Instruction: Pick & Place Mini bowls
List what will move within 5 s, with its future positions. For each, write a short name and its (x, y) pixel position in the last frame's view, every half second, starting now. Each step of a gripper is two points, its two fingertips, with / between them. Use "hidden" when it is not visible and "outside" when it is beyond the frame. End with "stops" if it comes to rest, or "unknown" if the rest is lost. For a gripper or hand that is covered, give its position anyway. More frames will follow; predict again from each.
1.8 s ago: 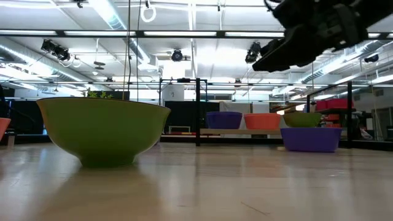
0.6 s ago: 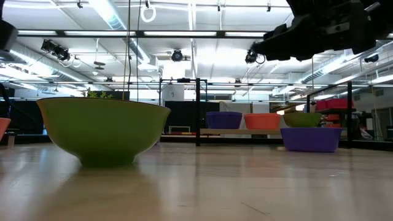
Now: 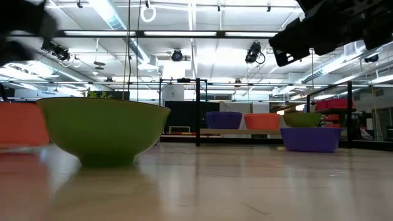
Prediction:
orange plastic bowl: (18, 125) (199, 31) (232, 54) (253, 69) (260, 73) (259, 85) (260, 103) (263, 114) (263, 114) (263, 116) (263, 118)
robot's left gripper: outside (191, 13)/(191, 13) (230, 65)/(230, 65) (237, 64)/(237, 64) (239, 63)/(238, 63) (212, 63)/(205, 61) (166, 30)/(161, 25) (145, 8)/(141, 4) (144, 4)/(141, 0) stops
robot's right gripper: (277, 39)/(271, 42) (299, 61)/(294, 64) (315, 18)/(310, 22) (283, 40)/(273, 43) (274, 57)/(269, 59) (255, 87)/(255, 87) (257, 104)/(257, 104) (257, 115)/(257, 115) (257, 109)/(258, 109) (257, 98)/(258, 99) (255, 100)/(255, 100)

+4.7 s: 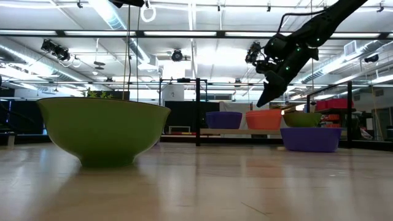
green ceramic bowl: (104, 129) (104, 129) (104, 129) (108, 129) (115, 128) (122, 128) (236, 90) (270, 91) (293, 97) (299, 107) (303, 114)
robot's left gripper: (144, 4)/(141, 0) (144, 4)/(141, 0) (125, 4)/outside (115, 47)/(112, 46) (115, 39)/(108, 32) (123, 48)/(119, 42) (121, 48)/(116, 42) (128, 51)/(124, 46) stops
robot's right gripper: (257, 106)/(257, 106) (249, 84)/(249, 84) (231, 29)/(230, 31) (182, 50)/(160, 57) (151, 113)/(137, 110) (151, 116)/(150, 115) (250, 76)/(250, 76) (276, 71)/(276, 71) (281, 93)/(281, 93) (288, 103)/(288, 103) (291, 110)/(291, 110)

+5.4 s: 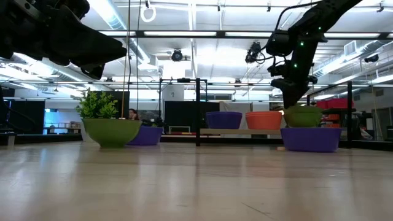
purple plastic bowl: (311, 139) (311, 139) (311, 139) (311, 139) (311, 139) (311, 139) (311, 139) (311, 139) (312, 136) (305, 134) (281, 121)
robot's left gripper: (126, 51)/(121, 46) (126, 52)/(121, 47) (126, 54)/(122, 49) (126, 54)/(122, 49) (126, 54)/(122, 49) (126, 54)/(122, 49) (127, 54)/(123, 50) (132, 58)/(128, 54) (131, 64)/(127, 60) stops
robot's right gripper: (285, 109)/(290, 107) (289, 107)/(290, 107) (294, 104)/(294, 104) (305, 106)/(305, 106) (305, 107)/(305, 107) (296, 98)/(296, 98) (302, 81)/(301, 81) (331, 124)/(322, 121) (324, 130)/(322, 130) (318, 135)/(318, 135) (295, 109)/(295, 109)

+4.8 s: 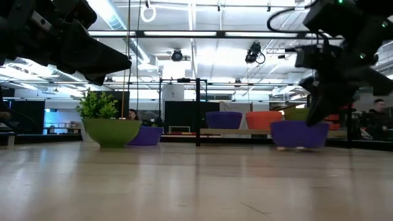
purple plastic bowl: (299, 134) (255, 103) (227, 94) (225, 110) (225, 113) (224, 116) stops
green ceramic bowl: (112, 132) (112, 132) (112, 132) (112, 132) (112, 132) (112, 132) (112, 132) (112, 132) (112, 132) (128, 118) (155, 94)
robot's left gripper: (131, 64)/(127, 60) (131, 64)/(127, 59) (131, 63)/(127, 59) (132, 64)/(128, 60) (132, 64)/(129, 60) (132, 65)/(129, 60) (129, 65)/(126, 61) (115, 95)/(111, 96) (110, 119)/(102, 123) (110, 131)/(109, 131) (143, 79)/(143, 78)
robot's right gripper: (309, 125)/(309, 125) (254, 73)/(254, 73) (225, 91)/(225, 91) (227, 103)/(227, 103) (225, 102)/(225, 101) (229, 107)/(229, 107) (215, 92)/(215, 92) (258, 101)/(258, 101) (260, 95)/(260, 95) (261, 96)/(261, 96) (263, 38)/(263, 38)

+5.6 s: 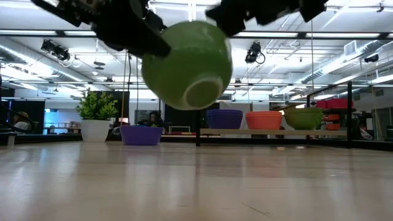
green ceramic bowl: (187, 65) (193, 64) (198, 63) (219, 99) (248, 96) (278, 92) (298, 94) (302, 104) (304, 108) stops
robot's left gripper: (172, 50)/(170, 49) (178, 52)/(176, 51) (184, 47)/(181, 46) (201, 46)/(192, 40) (187, 80)/(176, 75) (182, 89)/(173, 84) (178, 87)/(168, 81) stops
robot's right gripper: outside/(212, 14) (247, 21)/(223, 36) (237, 35)/(231, 38) (245, 72)/(244, 72) (285, 94)/(284, 94) (282, 78)/(282, 78) (284, 89)/(284, 89) (290, 100)/(290, 100) (291, 106)/(292, 106) (288, 107)/(290, 107) (280, 93)/(285, 92)

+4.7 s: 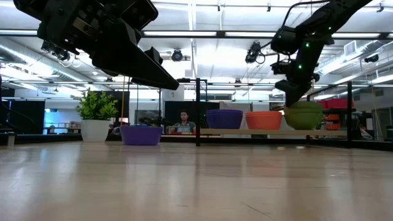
purple plastic bowl: (141, 136) (141, 136) (141, 136) (141, 136) (141, 136) (142, 135) (163, 114) (237, 47) (233, 67) (228, 86) (224, 102)
robot's left gripper: (178, 86)/(167, 80) (178, 86)/(168, 81) (138, 106)/(138, 109) (143, 118)/(143, 122) (142, 120)/(141, 124) (139, 138)/(137, 140) (144, 123)/(144, 123) (248, 41)/(248, 41) (246, 71)/(246, 71) (234, 96)/(234, 96) (230, 105)/(230, 105)
robot's right gripper: (287, 107)/(291, 105) (271, 88)/(272, 88) (279, 45)/(278, 45) (282, 49)/(281, 50) (282, 49)/(281, 50) (282, 49)/(281, 50) (282, 50)/(281, 50) (297, 55)/(297, 56) (329, 69)/(328, 70) stops

